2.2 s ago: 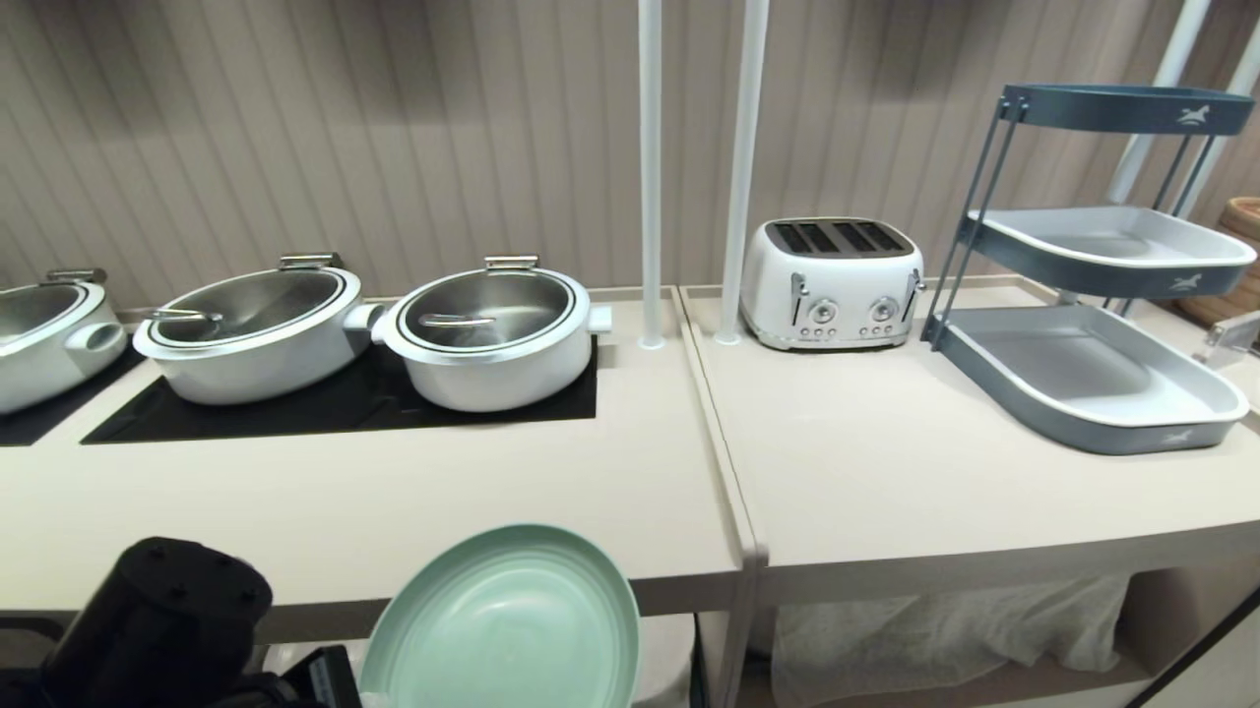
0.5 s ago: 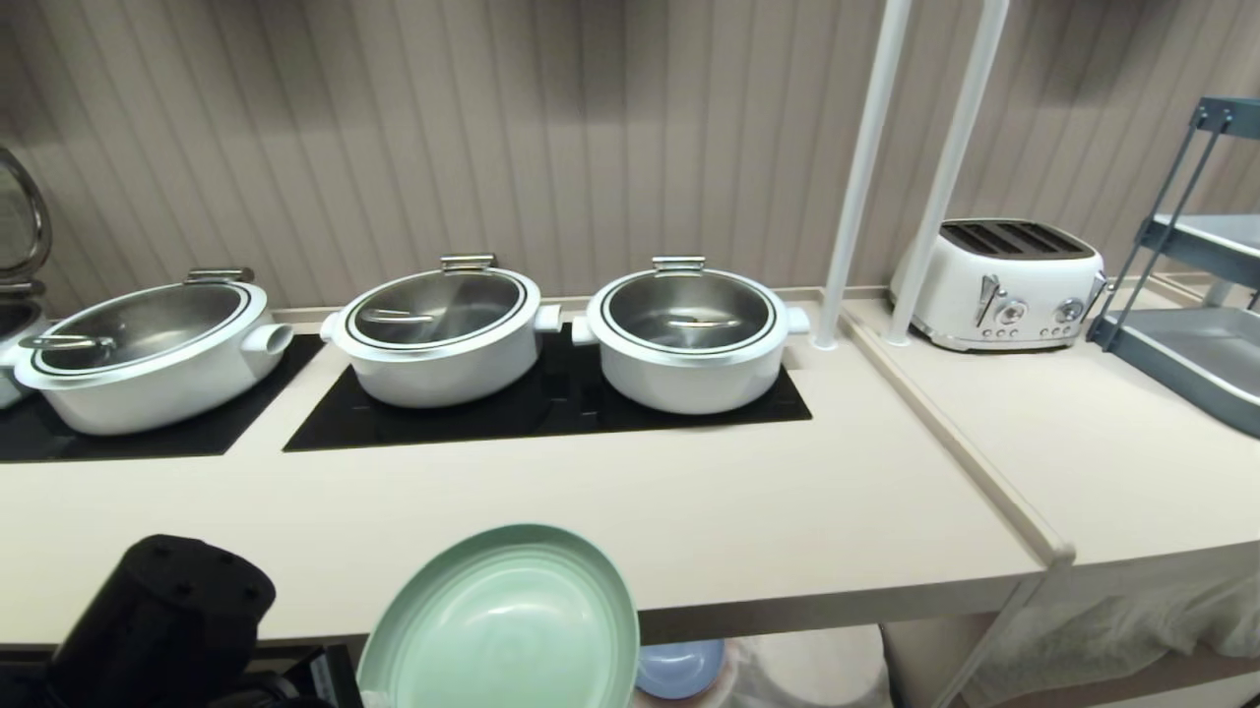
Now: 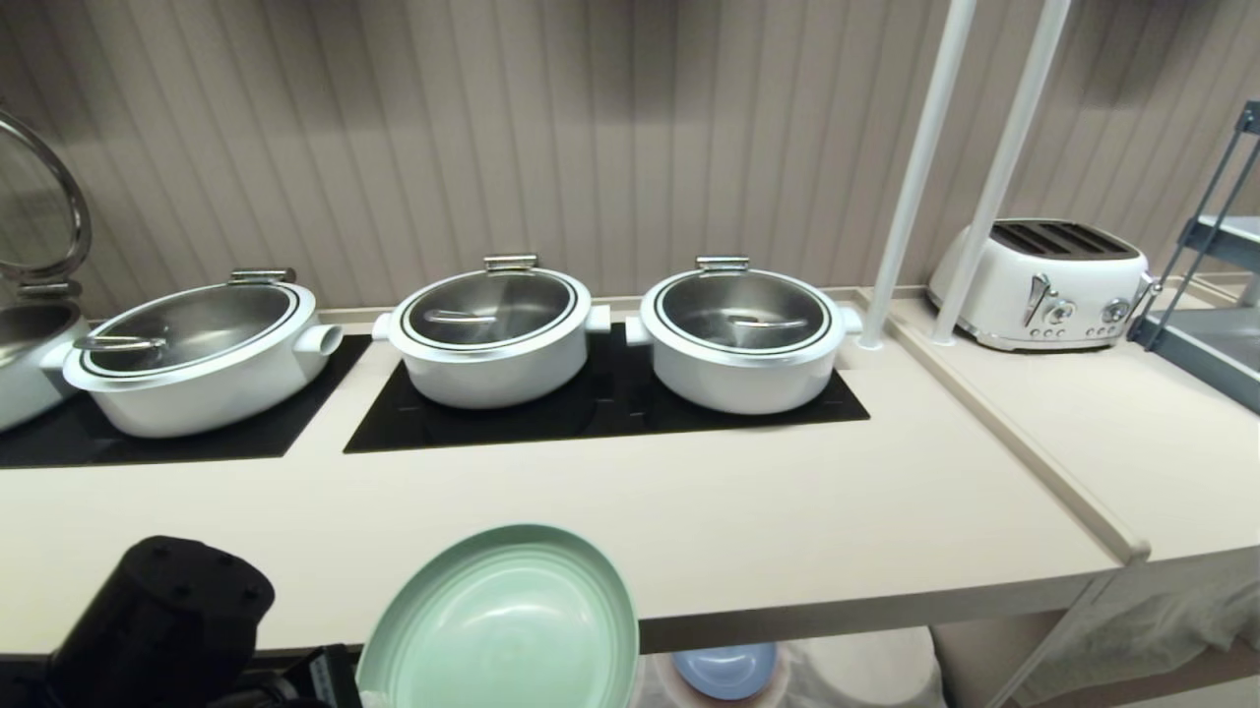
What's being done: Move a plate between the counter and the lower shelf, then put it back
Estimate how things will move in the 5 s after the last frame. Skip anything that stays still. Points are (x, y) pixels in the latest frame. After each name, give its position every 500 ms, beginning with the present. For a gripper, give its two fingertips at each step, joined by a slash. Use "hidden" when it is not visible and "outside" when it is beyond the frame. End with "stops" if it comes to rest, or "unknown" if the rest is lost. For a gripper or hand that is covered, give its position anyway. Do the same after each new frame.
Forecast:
mint green plate: (498, 657) (496, 653) (498, 651) (497, 654) (496, 638) (508, 598) (507, 554) (514, 542) (526, 534) (538, 526) (551, 513)
robot's left gripper: outside/(379, 706) (376, 706)/(379, 704) (378, 701)/(381, 699) (372, 704)/(375, 701) (374, 698)/(377, 696) (395, 638)/(397, 636) (401, 593)/(404, 591) (423, 560)/(425, 559) (439, 566)/(441, 564) (456, 560)/(459, 559) (475, 545)/(477, 544)

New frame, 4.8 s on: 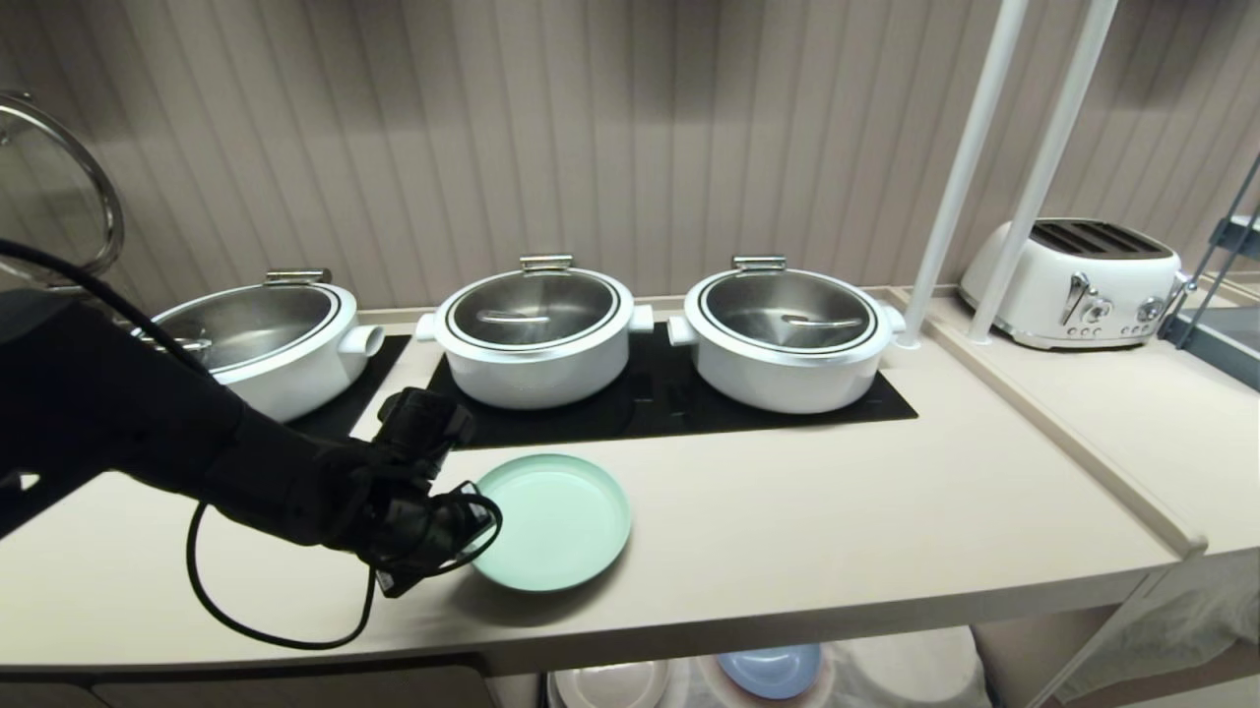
robot's left gripper: (467, 551)/(469, 549) (488, 545)/(490, 543) (495, 549)/(497, 547) (474, 561)/(515, 528) (454, 544)/(516, 493) (406, 566)/(485, 506) (374, 583)/(462, 518) (370, 528)/(414, 499) (304, 467)/(308, 466) (159, 495)/(163, 495) (34, 640)/(39, 641)

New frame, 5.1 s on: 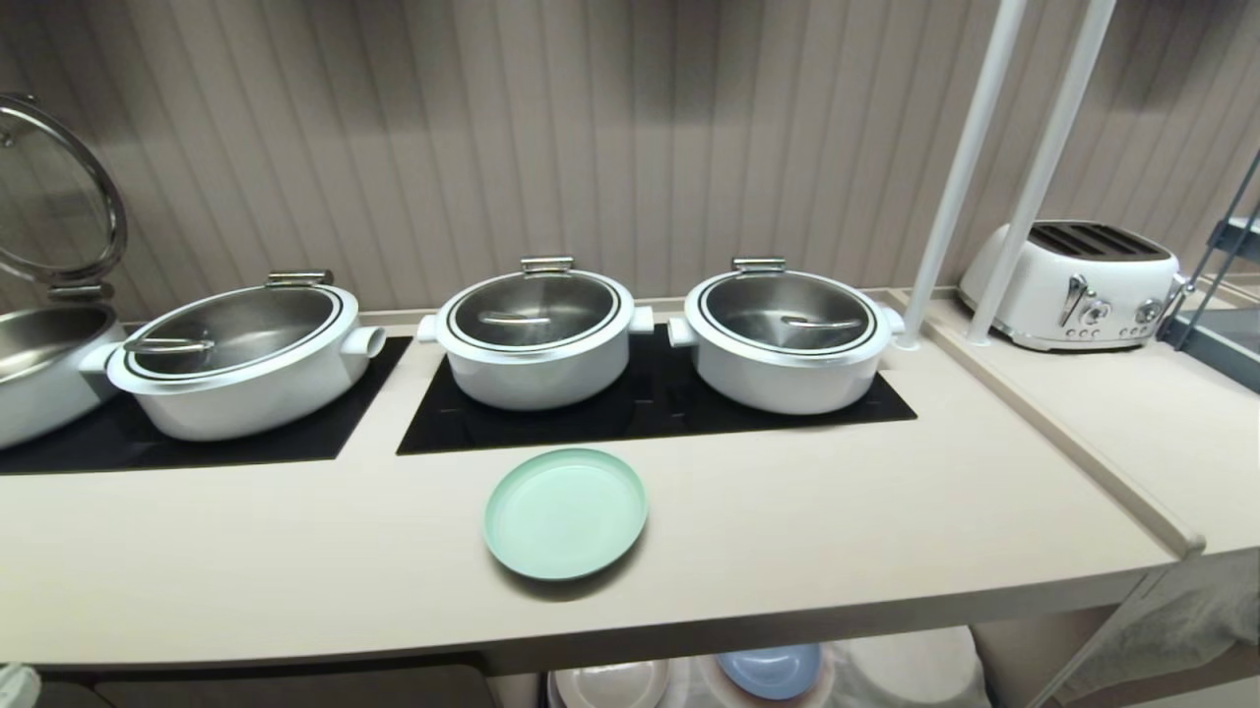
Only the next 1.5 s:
robot's left gripper: (23, 678)/(28, 678) outside stops

